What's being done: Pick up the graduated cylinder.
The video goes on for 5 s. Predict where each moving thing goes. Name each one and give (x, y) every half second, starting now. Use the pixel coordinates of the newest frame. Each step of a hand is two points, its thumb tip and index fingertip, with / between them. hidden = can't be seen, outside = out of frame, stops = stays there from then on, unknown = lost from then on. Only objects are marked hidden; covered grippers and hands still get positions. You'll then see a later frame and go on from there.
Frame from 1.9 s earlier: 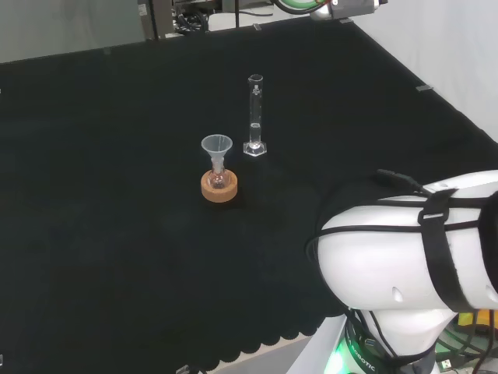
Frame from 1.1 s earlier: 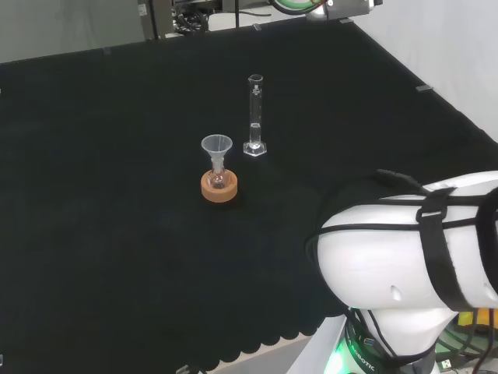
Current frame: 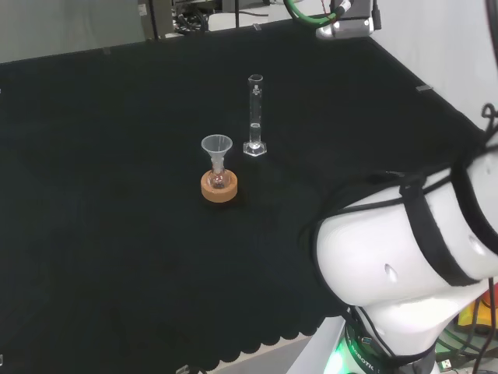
robot hand: outside (265, 15)/(285, 2) (272, 11)/(290, 0) (273, 29)/(288, 13) (272, 53)/(283, 29) (273, 65)/(281, 40) (274, 76)/(278, 51) (268, 87)/(268, 60) (266, 90)/(263, 60) (264, 96)/(259, 65) (262, 103)/(256, 72)

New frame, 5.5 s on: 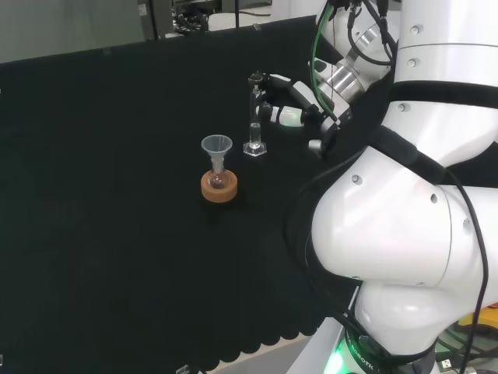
clear glass graduated cylinder: (255, 116) (255, 116) (255, 116) (255, 116) (255, 116) (255, 115) (255, 113) (254, 110) (259, 103) (262, 98) (263, 95)
robot hand: (260, 111)/(252, 79) (259, 113)/(251, 81) (252, 119)/(248, 85) (254, 119)/(249, 87) (255, 119)/(248, 90) (255, 119)/(247, 93) (253, 117)/(245, 95) (253, 114)/(246, 94) (255, 106)/(251, 89) (258, 102)/(254, 85) (260, 100)/(254, 84)

